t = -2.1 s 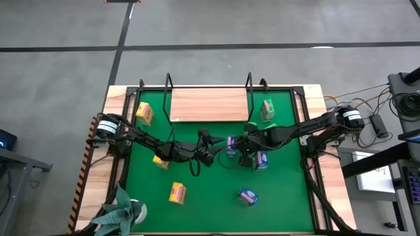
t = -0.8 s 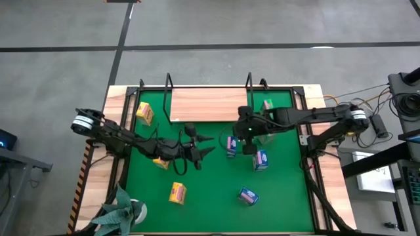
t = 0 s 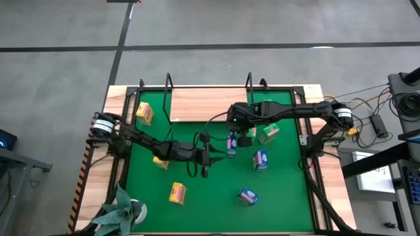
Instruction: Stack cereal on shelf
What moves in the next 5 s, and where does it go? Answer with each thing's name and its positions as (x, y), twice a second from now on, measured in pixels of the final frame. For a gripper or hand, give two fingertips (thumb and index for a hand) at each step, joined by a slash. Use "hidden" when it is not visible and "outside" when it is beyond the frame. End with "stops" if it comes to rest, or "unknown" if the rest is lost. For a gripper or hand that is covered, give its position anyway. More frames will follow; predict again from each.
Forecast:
blue cereal box: (231, 147) (231, 147) (232, 146) (234, 145) (235, 144) (235, 144) (234, 144) (233, 143) (232, 142) (220, 128) (206, 106)
robot's left gripper: (225, 153)/(225, 157) (228, 155)/(228, 155) (229, 151)/(229, 151) (228, 147)/(228, 147) (226, 144)/(226, 144) (225, 147)/(225, 147) (221, 147)/(221, 147) (220, 147)/(220, 147) (207, 140)/(207, 140) (190, 133)/(190, 133) (181, 130)/(181, 130)
robot's right gripper: (233, 128)/(233, 128) (235, 131)/(235, 131) (235, 132)/(235, 132) (238, 137)/(238, 137) (240, 134)/(240, 134) (237, 140)/(236, 137) (236, 147)/(233, 135) (235, 146)/(233, 138) (232, 143)/(231, 138) (224, 131)/(224, 125) (209, 107)/(210, 101)

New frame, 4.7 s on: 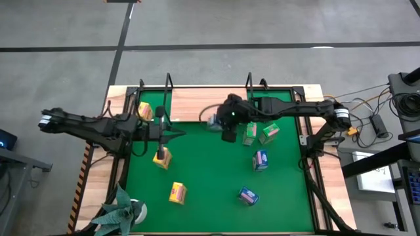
blue cereal box: (215, 122) (200, 97) (187, 89) (191, 92) (196, 96) (196, 96) (195, 94) (190, 91) (187, 90) stops
robot's left gripper: (186, 133)/(186, 133) (177, 129)/(177, 129) (170, 126)/(170, 126) stops
robot's right gripper: (218, 121)/(219, 116) (201, 96)/(202, 91) (190, 90)/(190, 85) (193, 94)/(195, 87) (194, 93)/(195, 86) (207, 96)/(208, 91) (204, 98)/(204, 98) (197, 90)/(197, 90) (193, 86)/(193, 86) (195, 96)/(195, 96) (187, 94)/(187, 94)

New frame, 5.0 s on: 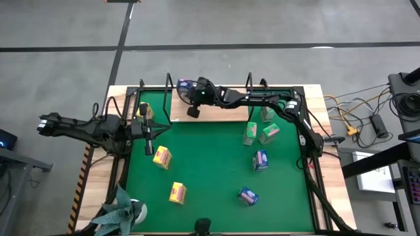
robot's left gripper: (171, 126)/(171, 126) (171, 126)/(171, 126) (171, 126)/(171, 126) (171, 127)/(171, 127) (178, 120)/(178, 120) (190, 115)/(190, 115) (188, 102)/(188, 102) (188, 94)/(188, 94) (187, 92)/(187, 92) stops
robot's right gripper: (187, 94)/(187, 94) (190, 89)/(190, 89) (191, 91)/(191, 91) (190, 97)/(190, 97) (201, 112)/(201, 112) (212, 119)/(212, 119) (221, 117)/(221, 117) stops

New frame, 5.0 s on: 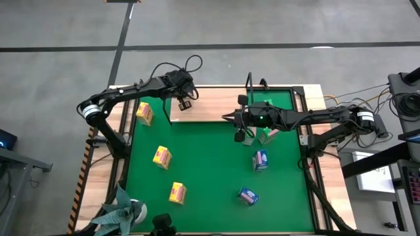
robot's left gripper: (185, 91)/(185, 91) (185, 91)/(185, 91) (184, 91)/(184, 91) (190, 94)/(190, 94) (191, 98)/(191, 98) (190, 89)/(190, 89) (189, 91)/(189, 91) (187, 115)/(187, 115) (177, 141)/(177, 141) (163, 146)/(171, 153) (156, 146)/(165, 152)

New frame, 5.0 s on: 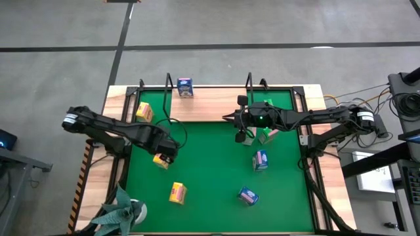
yellow cereal box: (162, 157) (162, 157) (162, 158) (163, 159) (180, 147) (196, 136) hidden (209, 91) stops
hand on the left: outside outside outside outside outside outside outside (192, 235)/(192, 228) (188, 235)/(190, 222) (188, 235)/(191, 219) (188, 235)/(193, 218)
robot's left gripper: (156, 146)/(165, 152) (157, 149)/(166, 154) (158, 150)/(166, 155) (160, 151)/(165, 155) (179, 140)/(182, 147) (198, 119)/(197, 126) (207, 95)/(206, 103) (210, 85)/(209, 92) stops

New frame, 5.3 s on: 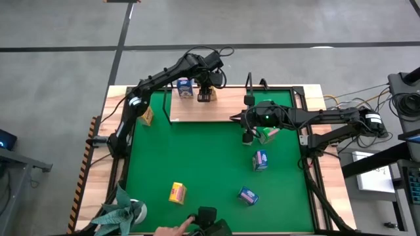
hand on the left: (188, 235)/(193, 218) (190, 235)/(194, 221) (194, 235)/(197, 227) (190, 235)/(195, 225) (189, 235)/(193, 223) (188, 235)/(193, 224) outside outside outside outside outside
robot's left gripper: (210, 85)/(210, 92) (211, 84)/(210, 93) (215, 84)/(215, 91) (213, 85)/(213, 85) (211, 83)/(211, 83) (211, 83)/(211, 83) (219, 90)/(219, 90) (220, 94)/(220, 94) (212, 94)/(212, 94) (205, 94)/(205, 94) (206, 93)/(206, 93)

